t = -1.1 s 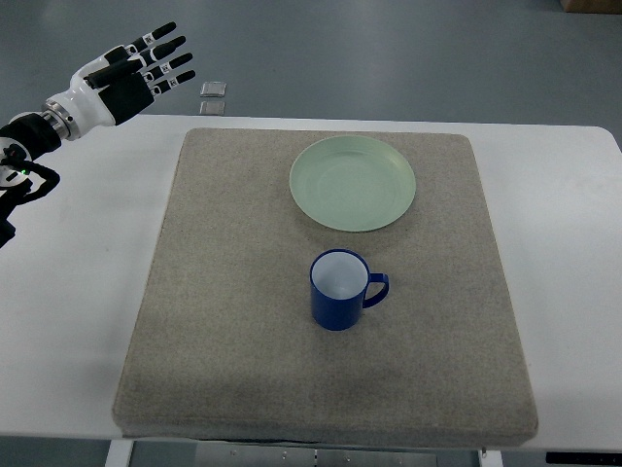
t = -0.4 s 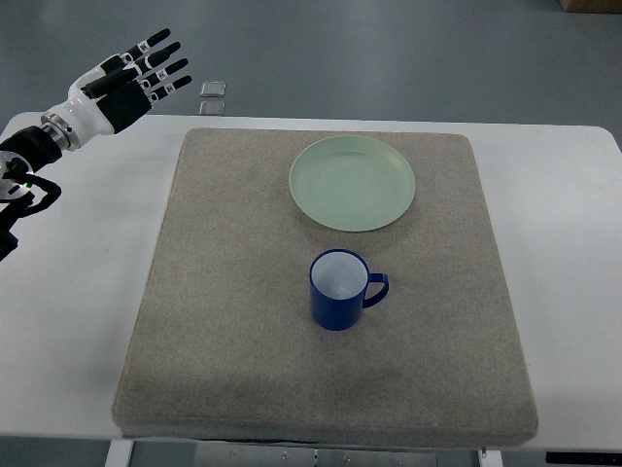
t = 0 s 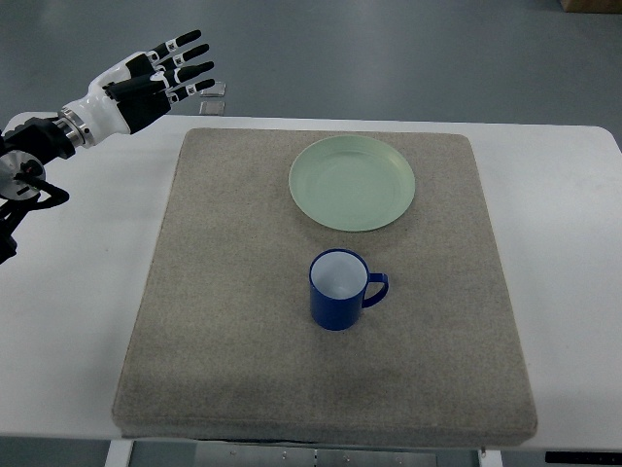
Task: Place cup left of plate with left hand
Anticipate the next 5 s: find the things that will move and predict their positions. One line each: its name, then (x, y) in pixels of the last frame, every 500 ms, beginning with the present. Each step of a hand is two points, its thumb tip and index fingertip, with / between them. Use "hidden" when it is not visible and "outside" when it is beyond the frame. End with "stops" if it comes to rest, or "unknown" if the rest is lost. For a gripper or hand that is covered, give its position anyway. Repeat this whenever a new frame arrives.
blue mug with white interior: (343, 289) (343, 289) (343, 289) (343, 289) (343, 289) (343, 289) (344, 290) (344, 291) (343, 292) (342, 287) (325, 257)
black and white robot hand: (198, 70)/(199, 33) (242, 204)/(265, 142) (272, 298)/(304, 224) (295, 303)/(324, 228) (307, 310)/(339, 234) (319, 317)/(352, 239) (330, 322)/(365, 245) (335, 321)/(368, 252) (338, 319)/(369, 259) (338, 311)/(368, 256) (323, 277)/(350, 224)

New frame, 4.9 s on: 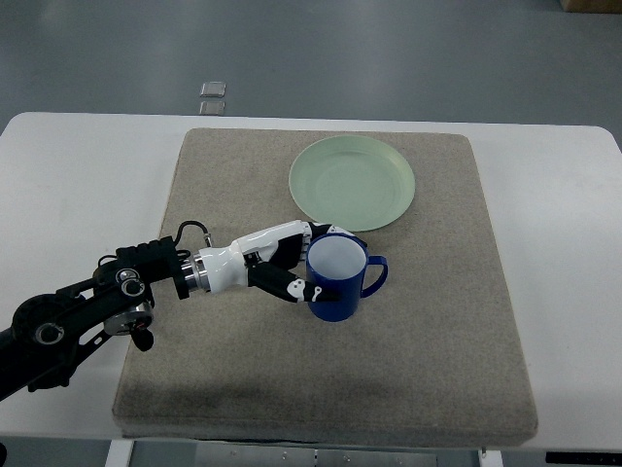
blue mug with white interior: (340, 276) (271, 186) (204, 163) (194, 170) (203, 183) stops
black and white robot hand: (336, 297)/(366, 244) (274, 204)/(291, 150) (212, 174)/(217, 126) (206, 179)/(205, 134) (214, 191)/(213, 147) (213, 198)/(206, 137) (180, 158)/(172, 90) (157, 71)/(143, 16) (160, 50)/(170, 22) (171, 54)/(186, 31) (170, 54)/(185, 31)

